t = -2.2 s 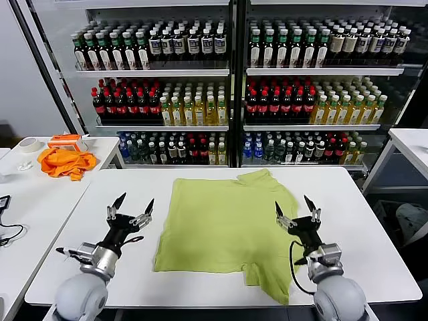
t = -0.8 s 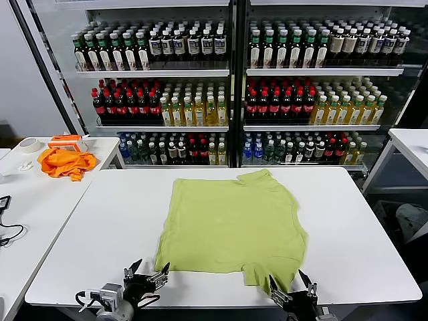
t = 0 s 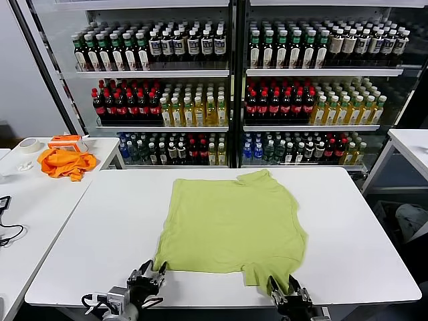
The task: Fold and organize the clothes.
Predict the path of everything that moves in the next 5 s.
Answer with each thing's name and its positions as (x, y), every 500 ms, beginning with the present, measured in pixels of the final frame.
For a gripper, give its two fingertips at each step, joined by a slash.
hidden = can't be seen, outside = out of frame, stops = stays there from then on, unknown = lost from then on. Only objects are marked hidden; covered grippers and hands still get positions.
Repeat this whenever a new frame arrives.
light green T-shirt: (232, 229) (232, 228) (231, 230) (229, 237) (229, 236) (231, 226) stops
robot's left gripper: (155, 263)/(167, 265) (162, 260)/(163, 261) (155, 255)/(157, 255) (146, 266)/(148, 266) (152, 248)/(154, 248) (158, 231)/(159, 231) (164, 226)/(165, 227) (161, 226)/(162, 226) (156, 221)/(165, 223) (141, 218)/(162, 221) (143, 237)/(166, 240)
robot's right gripper: (283, 283)/(272, 284) (278, 280)/(276, 280) (278, 283)/(276, 283) (283, 286)/(281, 287) (281, 263)/(279, 263) (278, 252)/(276, 251) (279, 246)/(277, 246) (276, 244)/(274, 244) (282, 243)/(273, 243) (302, 247)/(278, 246) (304, 247)/(279, 249)

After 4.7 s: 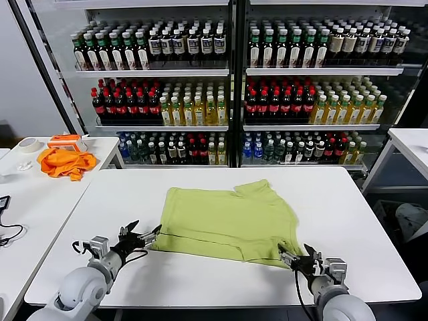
light green T-shirt: (229, 223) (229, 223) (229, 223) (226, 233) (223, 241) (220, 248) stops
robot's left gripper: (142, 225)/(164, 229) (145, 238)/(165, 241) (157, 242)/(163, 243) (157, 252)/(158, 253) (146, 267)/(147, 268) (141, 267)/(151, 270) (130, 238)/(155, 245) (132, 215)/(156, 221) (140, 206)/(162, 211) (145, 204)/(166, 209) (147, 208)/(167, 212)
robot's right gripper: (305, 247)/(280, 247) (300, 249)/(279, 251) (290, 253)/(284, 253) (287, 260)/(285, 260) (284, 272)/(282, 272) (297, 265)/(283, 268) (305, 233)/(277, 236) (284, 204)/(259, 205) (272, 196)/(250, 196) (270, 199)/(248, 199) (268, 199)/(247, 198)

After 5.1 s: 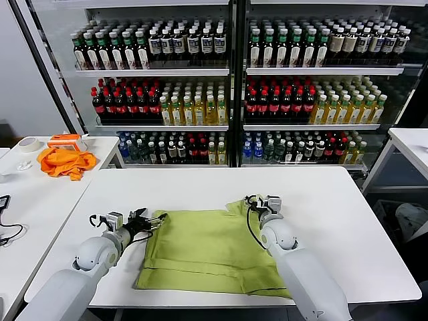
light green T-shirt: (220, 249) (220, 249) (219, 249) (218, 252) (217, 256) (217, 259) (217, 261) stops
robot's left gripper: (147, 208)/(167, 212) (155, 209)/(164, 211) (158, 210)/(159, 210) (154, 213)/(155, 213) (154, 216)/(155, 216) (155, 224)/(156, 225) (154, 230)/(156, 231) (155, 236)/(156, 237) (153, 240)/(155, 241) (140, 235)/(157, 238) (140, 250)/(165, 251)
robot's right gripper: (268, 199)/(248, 199) (260, 200)/(252, 200) (257, 198)/(256, 198) (260, 201)/(258, 201) (266, 214)/(264, 214) (266, 223)/(265, 224) (269, 233)/(267, 233) (269, 239)/(268, 239) (272, 245)/(267, 246) (284, 244)/(264, 247) (291, 244)/(264, 249)

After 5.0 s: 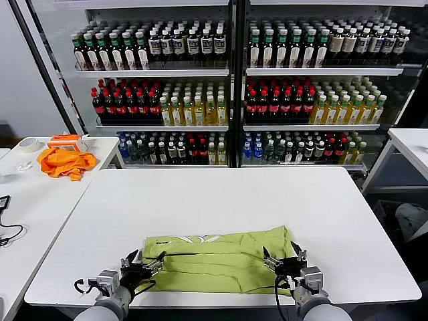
light green T-shirt: (217, 263) (217, 263) (218, 262) (188, 257) (146, 252) (161, 252) (171, 253) (174, 253) stops
robot's left gripper: (140, 250)/(165, 251) (151, 253)/(162, 253) (157, 253)/(159, 253) (117, 236)/(119, 236) (84, 220)/(86, 220) (133, 219)/(134, 219) (166, 222)/(167, 222) (188, 226)/(191, 226) (190, 219)/(207, 216) (138, 238)/(163, 237) (132, 243)/(155, 242)
robot's right gripper: (291, 244)/(264, 249) (291, 244)/(265, 249) (291, 244)/(264, 248) (290, 240)/(264, 245) (300, 225)/(273, 231) (313, 225)/(285, 230) (317, 226)/(289, 230) (318, 227)/(290, 232) (315, 226)/(287, 231) stops

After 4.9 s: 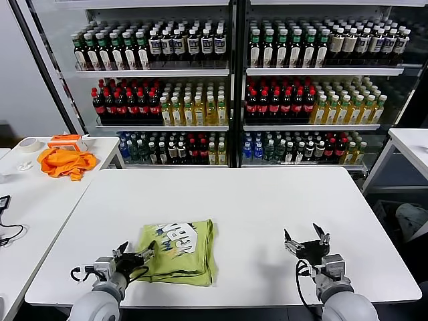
light green T-shirt: (175, 253) (176, 253) (165, 249) (96, 241) (116, 237) (158, 236) (171, 235) (183, 236) (190, 239) stops
robot's left gripper: (130, 241)/(155, 241) (143, 246)/(155, 245) (138, 236)/(140, 236) (75, 218)/(77, 218) (134, 214)/(136, 214) (184, 211)/(185, 211) (202, 213)/(204, 213) (211, 209)/(213, 209) (191, 199)/(205, 200) (140, 194)/(166, 198) (129, 196)/(155, 201)
robot's right gripper: (313, 226)/(286, 231) (313, 226)/(285, 231) (313, 226)/(285, 231) (309, 224)/(282, 229) (313, 222)/(285, 228) (314, 222)/(286, 227) (316, 220)/(287, 225) (316, 218)/(287, 223) (311, 219)/(283, 224) (266, 226)/(241, 230) (236, 236)/(212, 239)

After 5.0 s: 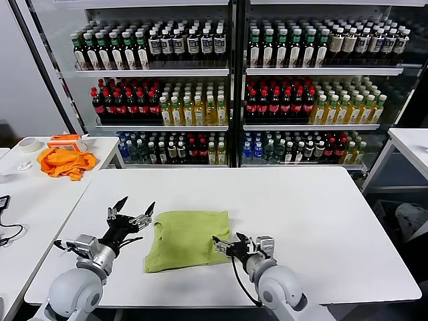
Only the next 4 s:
light green T-shirt: (192, 241) (192, 241) (195, 241) (208, 240) (234, 237) stops
robot's left gripper: (129, 196)/(155, 201) (126, 199)/(153, 204) (124, 201)/(151, 206) (124, 201)/(150, 206) (123, 199)/(150, 204) (124, 191)/(151, 197) (129, 188)/(156, 194) (127, 185)/(155, 192) (125, 182)/(153, 189)
robot's right gripper: (236, 236)/(212, 239) (228, 239)/(209, 240) (219, 238)/(214, 238) (236, 231)/(234, 231) (262, 231)/(260, 231) (276, 225)/(265, 226) (307, 209)/(281, 211) (320, 193)/(293, 197) (324, 188)/(297, 193)

